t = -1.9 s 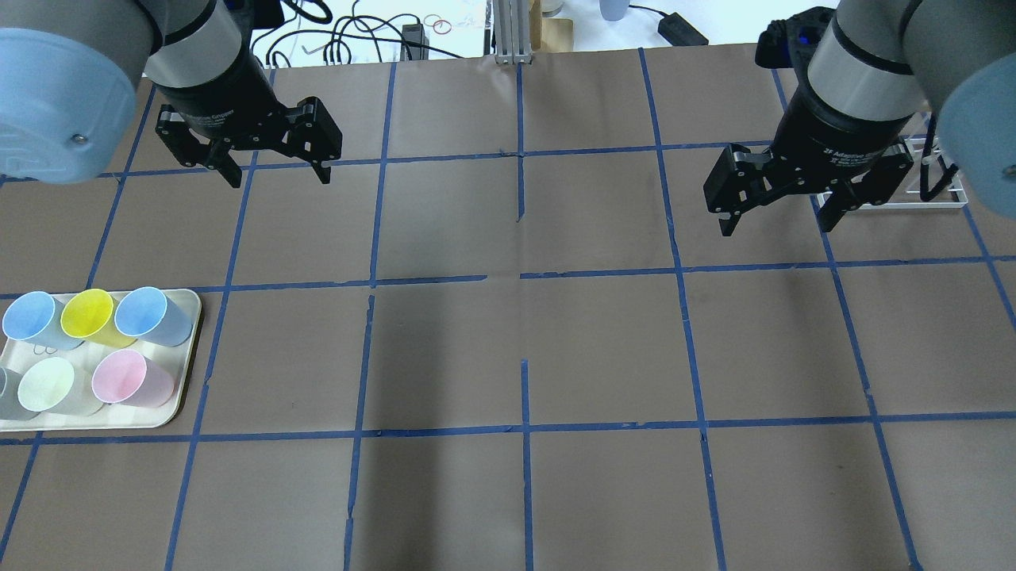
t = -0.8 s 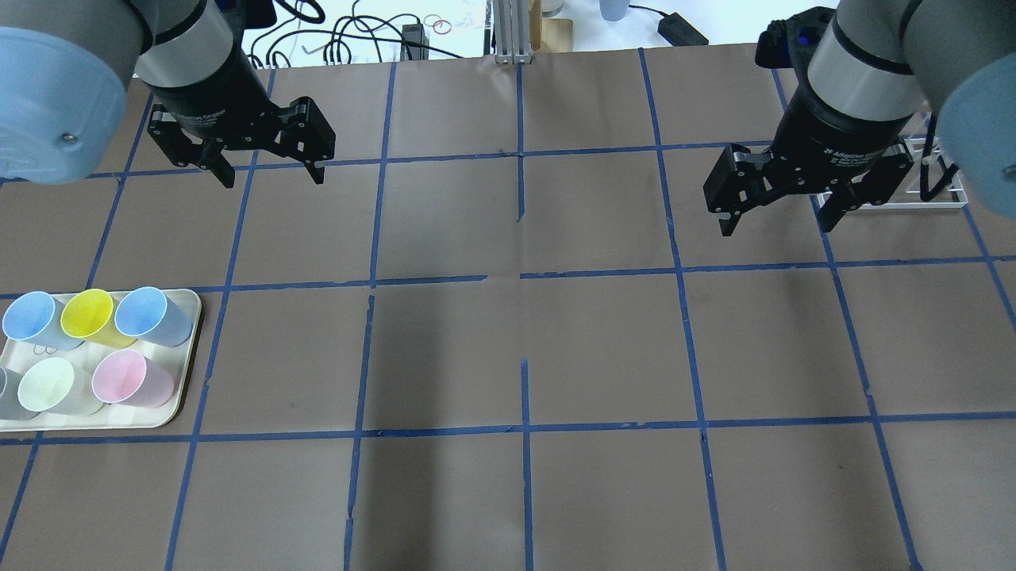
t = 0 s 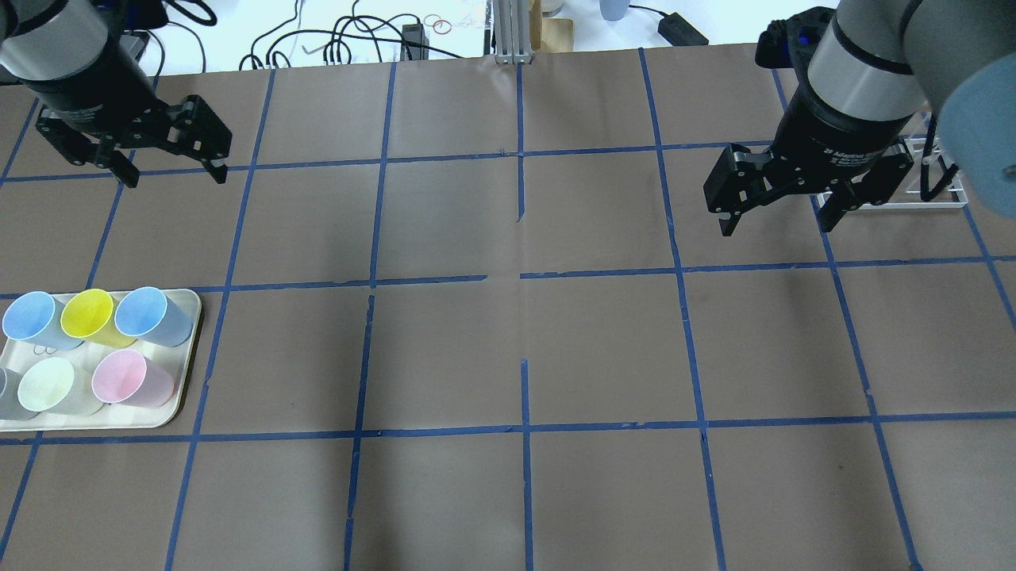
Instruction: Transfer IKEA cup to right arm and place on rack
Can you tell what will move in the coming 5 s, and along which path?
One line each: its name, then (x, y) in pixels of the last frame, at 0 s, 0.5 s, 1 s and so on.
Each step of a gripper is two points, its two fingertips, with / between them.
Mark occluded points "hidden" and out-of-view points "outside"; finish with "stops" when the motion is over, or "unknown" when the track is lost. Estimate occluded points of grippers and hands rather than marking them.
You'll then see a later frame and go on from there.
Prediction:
light blue cup: (41, 320) (41, 320) (41, 320) (41, 320) (41, 320) (40, 320) (35, 315) (20, 284) (71, 256) (137, 230) (244, 202)
robot's left gripper: (141, 181)/(222, 177) (25, 211)/(96, 215) outside/(29, 277) outside/(19, 304) outside/(36, 316) (14, 303)/(38, 316) (25, 309)/(27, 310) outside (12, 240)/(14, 241) (125, 238)/(125, 237) (246, 222)/(245, 221)
robot's right gripper: (729, 228)/(819, 225) (729, 228)/(819, 225) (725, 218)/(814, 216) (723, 212)/(811, 211) (677, 197)/(756, 203) (613, 183)/(684, 203) (547, 160)/(606, 194) (498, 101)/(545, 155) (481, 78)/(510, 147) (479, 69)/(501, 146) (483, 77)/(503, 153)

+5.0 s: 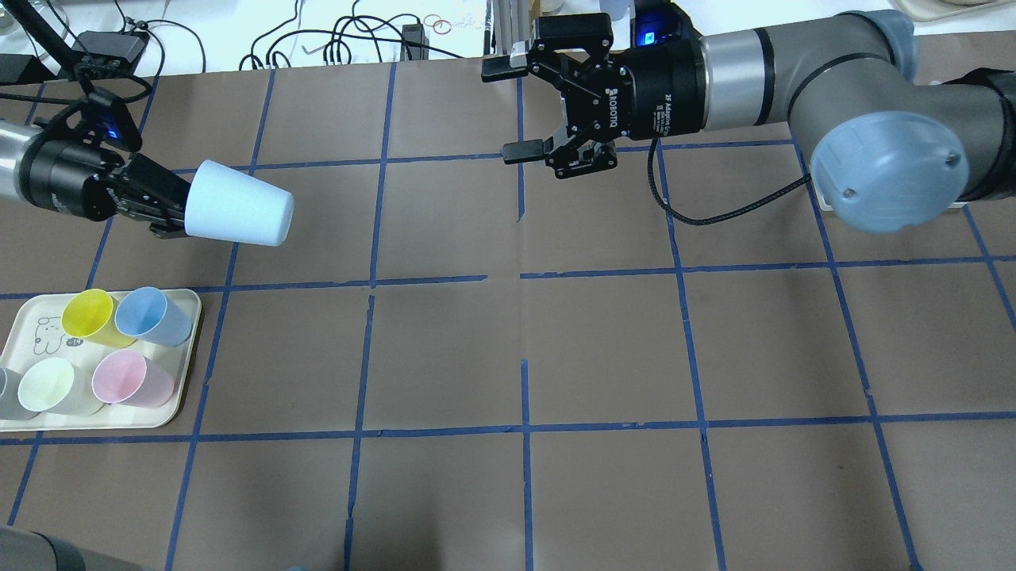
light blue cup: (238, 205) (339, 160) (425, 121) (447, 110) (453, 109) (455, 112) (457, 114) (455, 115) (463, 104) (501, 75) (565, 63)
robot's left gripper: (240, 224)/(240, 222) (347, 183)/(346, 181) (435, 143)/(435, 141) (449, 136)/(449, 133) (452, 137)/(452, 135) (456, 140)/(455, 138) (457, 141)/(456, 139) (456, 142)/(455, 139) (457, 148)/(455, 134) (440, 161)/(427, 98) (428, 136)/(412, 57)
robot's right gripper: (483, 76)/(503, 152) (485, 90)/(503, 166) (485, 83)/(498, 164) (486, 82)/(498, 164) (487, 77)/(498, 159) (485, 63)/(493, 147) (483, 69)/(489, 145) (480, 80)/(486, 141) (483, 80)/(489, 138) (527, 36)/(529, 98) (593, 27)/(595, 87)

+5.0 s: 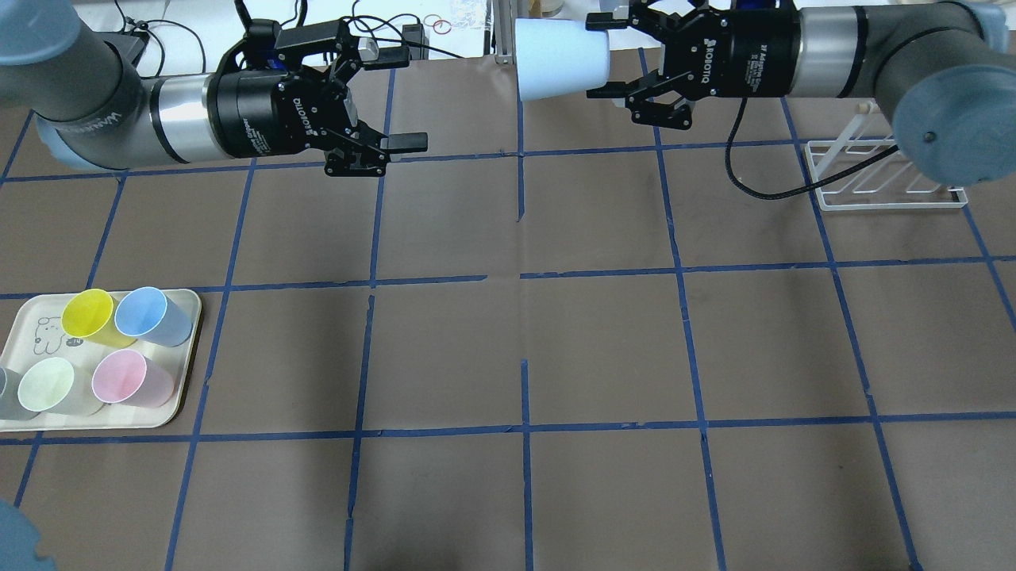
light blue cup: (560, 60) (652, 119) (744, 155) (834, 149) (881, 144) (908, 139) (920, 137) (917, 138) (914, 141) (908, 149) (902, 157)
robot's left gripper: (429, 138)/(412, 58) (400, 164)/(395, 100) (348, 214)/(387, 171) (288, 222)/(359, 200) (248, 197)/(327, 184) (258, 197)/(337, 190) (248, 204)/(329, 197) stops
robot's right gripper: (589, 27)/(590, 87) (660, 73)/(681, 121) (750, 138)/(794, 162) (832, 134)/(885, 138) (886, 114)/(942, 107) (905, 114)/(960, 106) (914, 119)/(966, 112) (909, 121)/(959, 114) (909, 124)/(959, 116) (901, 133)/(948, 126) (894, 141)/(940, 135)

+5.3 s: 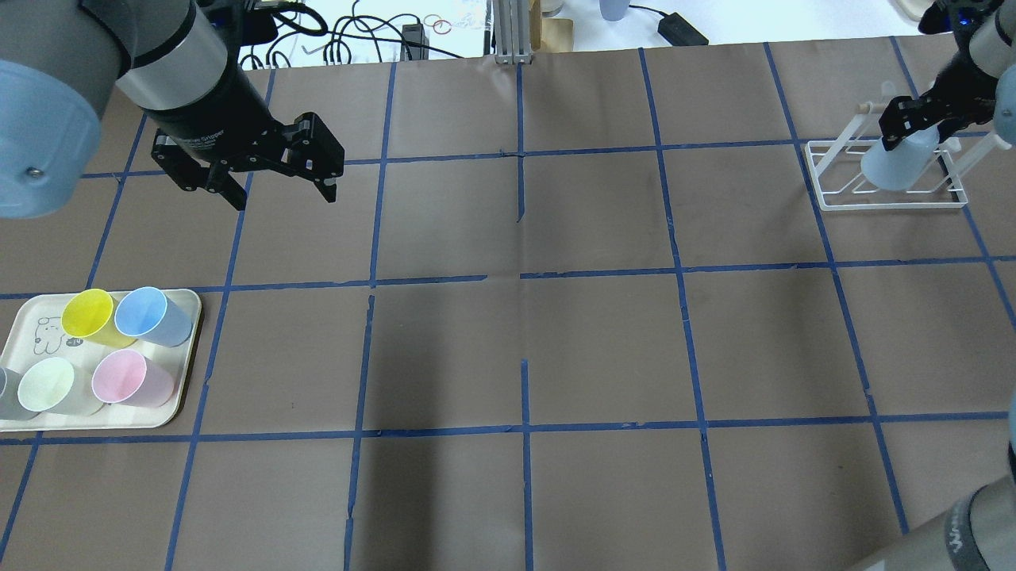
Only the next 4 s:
robot's right gripper: (892, 142)/(938, 136) (891, 148)/(936, 142) (886, 147)/(948, 140) (897, 138)/(965, 130) (914, 146)/(991, 142) (854, 164)/(937, 161) (747, 193)/(834, 187) (743, 234)/(836, 228) (741, 250)/(834, 245)

